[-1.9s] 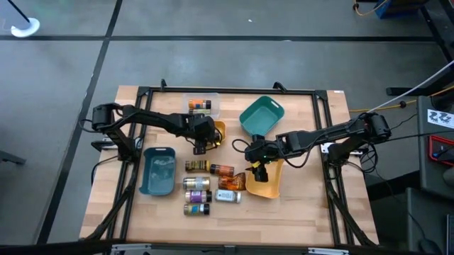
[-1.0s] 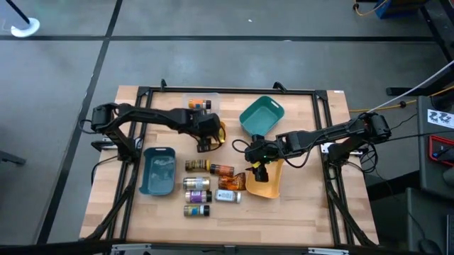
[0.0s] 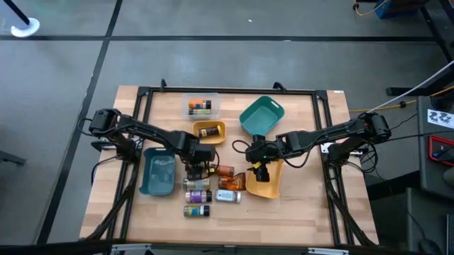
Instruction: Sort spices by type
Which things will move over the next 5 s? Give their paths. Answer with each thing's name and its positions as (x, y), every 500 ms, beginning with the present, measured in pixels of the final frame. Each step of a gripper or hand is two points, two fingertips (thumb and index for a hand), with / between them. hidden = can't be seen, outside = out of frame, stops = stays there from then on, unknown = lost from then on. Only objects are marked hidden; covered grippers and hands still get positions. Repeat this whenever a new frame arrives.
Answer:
dark spice jar with yellow cap: (197, 166) (197, 166) (201, 160) (205, 153) (207, 146) (208, 138) (207, 135) hidden hidden hidden (206, 132)
robot's left gripper: (199, 157)/(200, 169) (198, 158)/(199, 170) (200, 160)/(200, 167) (207, 151)/(207, 158) (211, 132)/(212, 139) (211, 133)/(211, 140) (210, 134)/(209, 141) (211, 131)/(210, 141) (212, 129)/(211, 139) (210, 124)/(211, 134) (210, 124)/(211, 134)

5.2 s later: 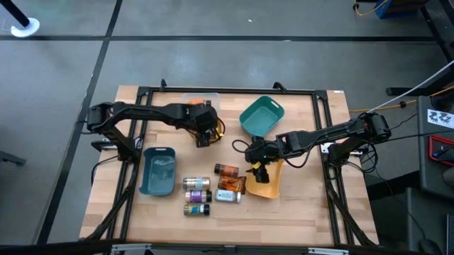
red spice jar with black cap: (226, 170) (226, 170) (226, 170) (226, 170) (226, 170) (226, 171) (223, 172) (216, 168) (209, 143) (206, 108) (201, 99)
robot's left gripper: (208, 122)/(210, 132) (203, 119)/(206, 130) (196, 134)/(198, 145) (198, 137)/(200, 148) (198, 137)/(200, 148) (198, 137)/(200, 148) (198, 137)/(200, 148) (198, 136)/(200, 147) (190, 128)/(191, 139) stops
robot's right gripper: (246, 171)/(246, 159) (238, 176)/(237, 164) (231, 182)/(231, 170) (229, 177)/(231, 166) (229, 176)/(231, 165) (231, 175)/(233, 166) (230, 178)/(231, 169) (223, 177)/(224, 168) (212, 148)/(213, 139) (212, 113)/(214, 105) (204, 103)/(205, 95)

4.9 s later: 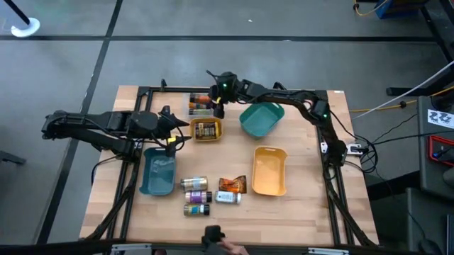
hand on the right: (217, 244)/(222, 239) (217, 238)/(221, 232) (216, 236)/(222, 230) (216, 235)/(223, 228) (217, 235)/(224, 226) (217, 235)/(225, 226) (217, 234)/(226, 226) outside outside outside outside
robot's left gripper: (190, 125)/(192, 136) (190, 125)/(192, 136) (190, 125)/(192, 136) (190, 125)/(192, 136) (190, 125)/(192, 136) (190, 125)/(192, 136) (191, 126)/(193, 137) (197, 136)/(199, 147) (198, 157)/(200, 167) (212, 164)/(213, 175) (231, 185)/(229, 197)
robot's right gripper: (206, 104)/(207, 96) (206, 105)/(207, 97) (207, 104)/(208, 96) (207, 105)/(209, 97) (208, 103)/(210, 95) (208, 104)/(210, 94) (211, 100)/(213, 89) (222, 98)/(225, 86) (234, 111)/(235, 99) (244, 130)/(245, 114) (254, 136)/(256, 120)

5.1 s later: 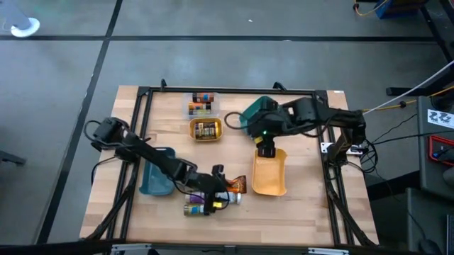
white spice jar with silver cap: (228, 198) (228, 198) (228, 198) (228, 198) (231, 197) (233, 190) (235, 183) (237, 179) (239, 177) stops
robot's left gripper: (232, 188)/(230, 200) (231, 191)/(229, 203) (227, 191)/(225, 203) (224, 192)/(223, 203) (225, 193)/(225, 202) (227, 187)/(227, 196) (229, 176)/(230, 185) (232, 173)/(232, 183) (235, 172)/(236, 182) stops
robot's right gripper: (254, 138)/(256, 122) (259, 144)/(260, 129) (264, 145)/(267, 131) (258, 155)/(260, 142) (253, 170)/(253, 158) (251, 185)/(247, 172) (247, 187)/(244, 173) (244, 187)/(241, 172) (243, 185)/(241, 171) stops

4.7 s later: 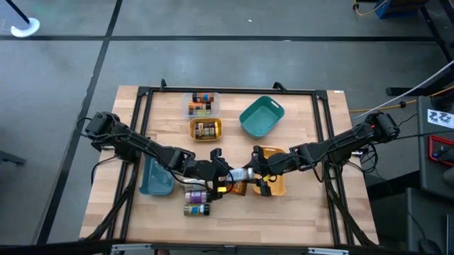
white spice jar with silver cap: (240, 175) (240, 174) (241, 165) (247, 147) (263, 113) (270, 109) stops
robot's left gripper: (235, 172)/(235, 182) (236, 169)/(236, 179) (236, 163)/(238, 176) (226, 150)/(228, 163) (222, 144)/(225, 156) (222, 144)/(225, 157) (222, 144)/(225, 157) (222, 144)/(225, 157) (222, 150)/(224, 163) (216, 161)/(217, 174) (200, 174)/(202, 186)
robot's right gripper: (242, 182)/(241, 171) (243, 182)/(241, 171) (242, 179)/(241, 169) (247, 153)/(248, 144) (263, 119)/(267, 111) (273, 113)/(278, 107) (272, 117)/(276, 111) (271, 117)/(277, 110) (272, 115)/(277, 107) (266, 113)/(270, 105) (256, 128)/(259, 118)

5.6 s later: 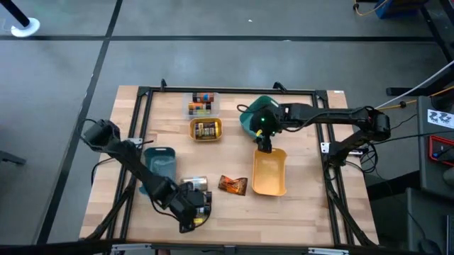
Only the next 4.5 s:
blue-label spice jar with black cap: (196, 210) (196, 210) (196, 210) (199, 210) hidden hidden hidden hidden (206, 106) (205, 107)
beige spice jar with silver cap: (194, 184) (194, 184) (194, 181) (194, 176) stops
robot's left gripper: (199, 205)/(199, 218) (198, 204)/(199, 218) (197, 204)/(198, 217) (199, 207)/(199, 217) (200, 199)/(200, 207) (206, 192)/(205, 199) (211, 153)/(211, 160) (207, 112)/(207, 119) (204, 102)/(205, 108) (205, 106)/(205, 111)
robot's right gripper: (253, 142)/(254, 131) (252, 150)/(252, 138) (251, 159)/(250, 148) (252, 166)/(250, 154) (251, 164)/(250, 152) (251, 164)/(250, 152) (256, 151)/(255, 138) (261, 143)/(260, 130) (261, 136)/(262, 124) (261, 138)/(261, 125)

